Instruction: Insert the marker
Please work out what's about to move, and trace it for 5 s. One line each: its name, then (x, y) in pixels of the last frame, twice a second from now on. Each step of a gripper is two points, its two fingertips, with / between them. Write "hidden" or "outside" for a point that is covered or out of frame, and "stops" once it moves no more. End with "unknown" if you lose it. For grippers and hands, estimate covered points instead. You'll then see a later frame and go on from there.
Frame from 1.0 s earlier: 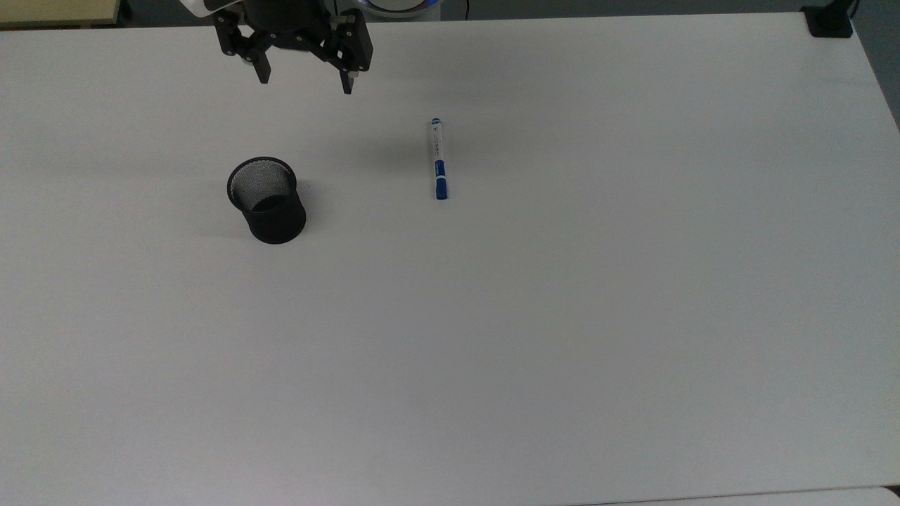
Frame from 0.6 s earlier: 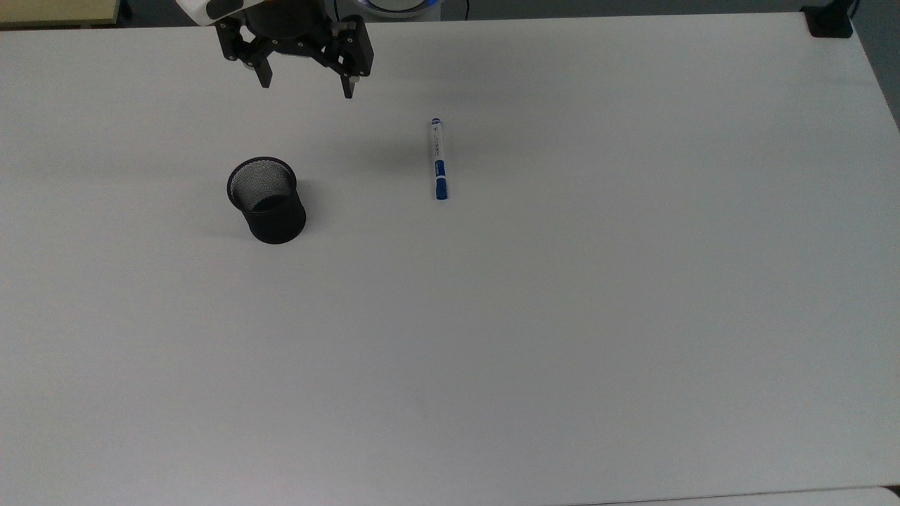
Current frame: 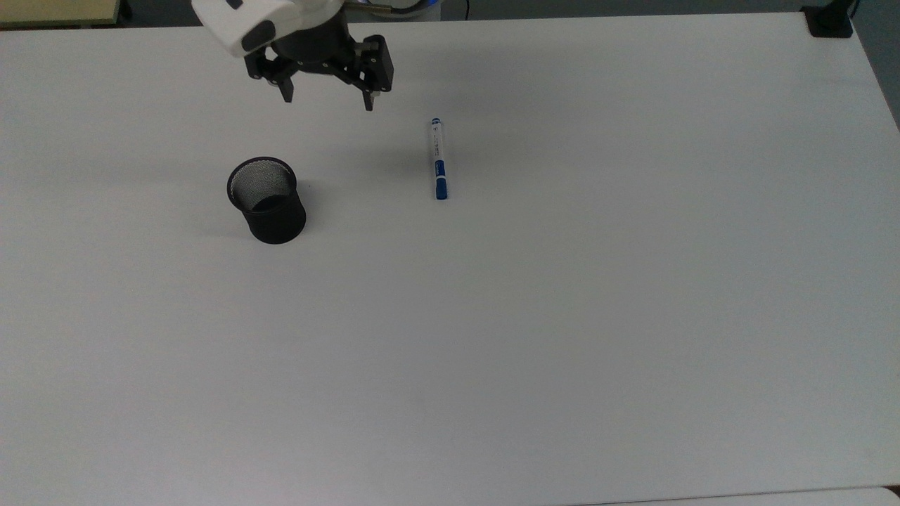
blue and white marker: (439, 159) (439, 159) (439, 159) hidden hidden hidden hidden hidden (397, 152) (314, 172) (253, 188)
gripper: (294, 97)/(367, 103) (349, 110)/(416, 101) (398, 143)/(453, 132) (421, 176)/(464, 171) (429, 180)/(456, 178) (430, 184)/(454, 182) (438, 185)/(448, 184) (440, 190)/(450, 190) (404, 170)/(416, 171) (286, 185)/(300, 187) (234, 200)/(248, 204)

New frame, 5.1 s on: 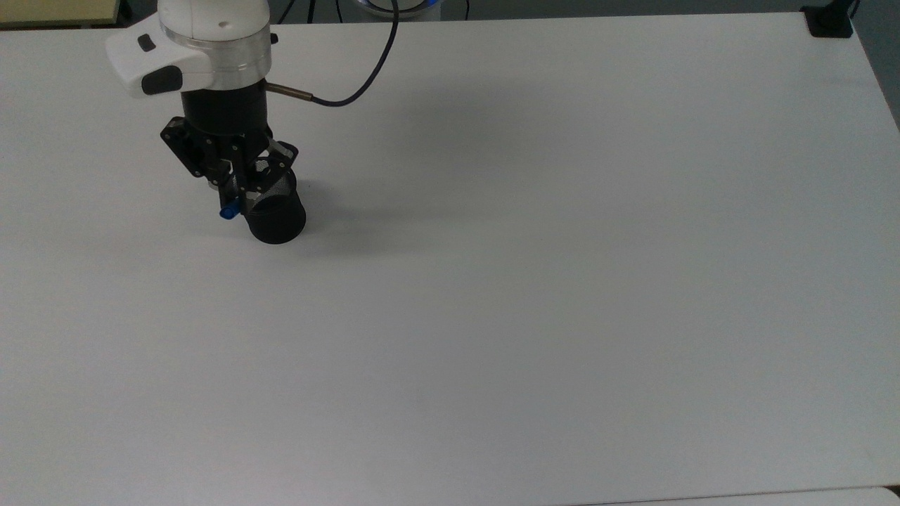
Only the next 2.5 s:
blue and white marker: (246, 190) (238, 190) (243, 184) (259, 205) stops
gripper: (231, 203)/(245, 207) (221, 205)/(234, 208) (226, 200)/(239, 203) (229, 197)/(249, 201) (221, 186)/(256, 194) (250, 119)/(321, 129)

